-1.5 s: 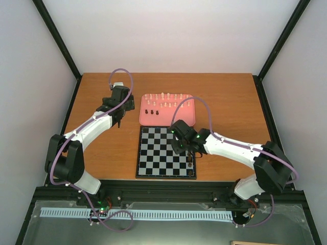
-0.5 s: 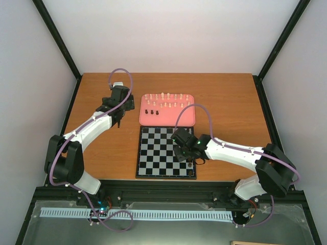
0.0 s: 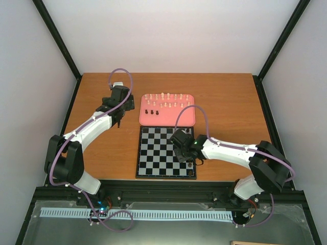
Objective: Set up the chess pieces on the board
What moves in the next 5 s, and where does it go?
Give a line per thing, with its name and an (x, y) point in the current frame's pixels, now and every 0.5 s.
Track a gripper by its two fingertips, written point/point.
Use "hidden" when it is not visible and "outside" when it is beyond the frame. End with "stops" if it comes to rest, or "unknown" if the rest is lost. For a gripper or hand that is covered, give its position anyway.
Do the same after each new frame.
robot's right gripper: (181, 153)/(183, 152) (181, 152)/(182, 151) (180, 151)/(182, 150) (180, 152)/(183, 150) (177, 151)/(182, 148) (160, 127)/(170, 122) (155, 107)/(164, 103) (154, 111)/(160, 108) (155, 114)/(159, 112) (156, 113)/(158, 112) (162, 124)/(164, 123)

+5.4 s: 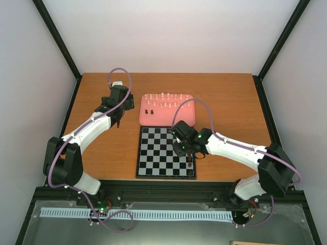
robot's right gripper: (177, 147)/(179, 146) (177, 157)/(179, 156) (181, 159)/(183, 157) (182, 159)/(184, 158) (182, 160)/(184, 159) (181, 159)/(184, 158) (180, 160)/(185, 157) (163, 148)/(171, 142) (153, 118)/(161, 114) (150, 114)/(156, 110) (150, 112)/(154, 109)

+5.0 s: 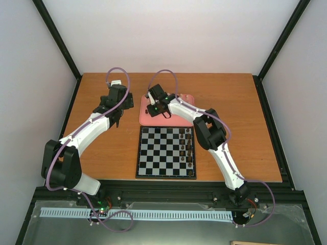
robot's right gripper: (150, 112)/(155, 109) (151, 111)/(153, 110) (154, 114)/(155, 113) (162, 133)/(163, 132) (175, 160)/(177, 159) (178, 163)/(180, 162) (180, 165)/(183, 164) (181, 164)/(184, 163) stops

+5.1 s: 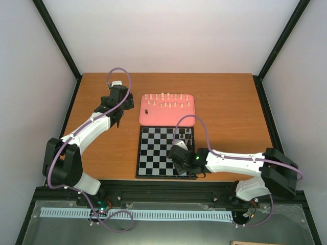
robot's right gripper: (178, 163)/(183, 160) (161, 147)/(170, 142) (147, 116)/(156, 112) (143, 111)/(149, 107) (143, 110)/(148, 108) (146, 112)/(147, 111) (149, 113)/(151, 112) (164, 139)/(166, 138) (178, 166)/(180, 165) (180, 172)/(182, 171) (181, 171)/(183, 170)

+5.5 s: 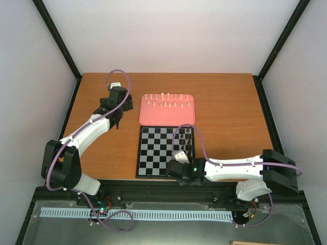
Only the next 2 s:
robot's right gripper: (182, 172)/(184, 171) (180, 171)/(183, 170) (180, 172)/(184, 170) (179, 171)/(184, 168) (174, 166)/(181, 162)

